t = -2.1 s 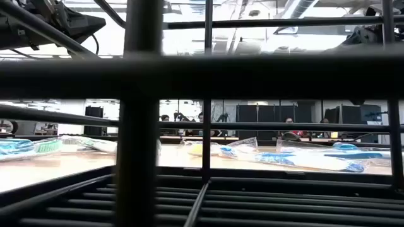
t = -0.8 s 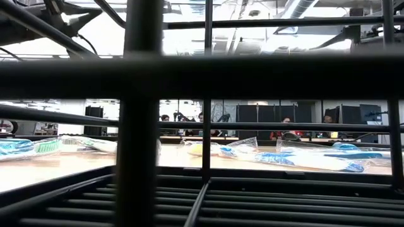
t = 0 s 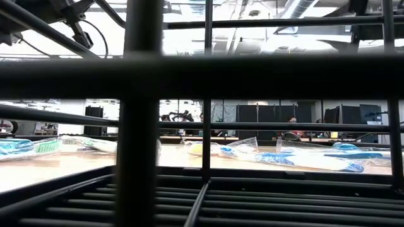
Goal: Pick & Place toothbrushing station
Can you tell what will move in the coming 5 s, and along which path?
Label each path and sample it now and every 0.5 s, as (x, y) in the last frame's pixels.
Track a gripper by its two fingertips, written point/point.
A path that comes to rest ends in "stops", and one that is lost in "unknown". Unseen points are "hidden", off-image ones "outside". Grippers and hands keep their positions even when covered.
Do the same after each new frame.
blue mouthwash bottle: (340, 148) (340, 148) (340, 148) (340, 148) (340, 148) (340, 148) (340, 148) (341, 147) (338, 143) hidden (249, 9)
right gripper: (312, 48)/(322, 55) (326, 45)/(344, 58) (325, 68)/(351, 74) (322, 105)/(347, 107) (323, 121)/(352, 122) (325, 137)/(356, 138) (327, 147)/(358, 148) (332, 149)/(354, 148) (321, 135)/(340, 133) (276, 79)/(300, 77) (239, 6)/(260, 1)

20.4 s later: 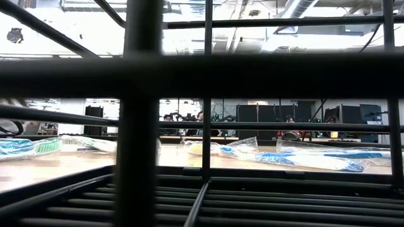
blue mouthwash bottle: hidden hidden hidden (279, 12) (228, 20) (331, 8) (357, 23) (344, 40) (339, 47) (335, 54) (340, 42)
black wire rack: (202, 117) (202, 117) (202, 117) (198, 115) (187, 111) (192, 116) stops

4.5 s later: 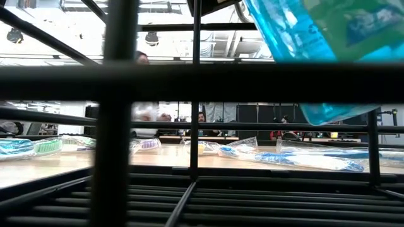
blue mouthwash bottle: (335, 54) (340, 42) (321, 47) (313, 51) (321, 58) (330, 67) (331, 81) (331, 95) stops
black wire rack: (194, 119) (194, 119) (194, 119) (194, 119) (194, 119) (194, 118) (190, 115) (186, 112) stops

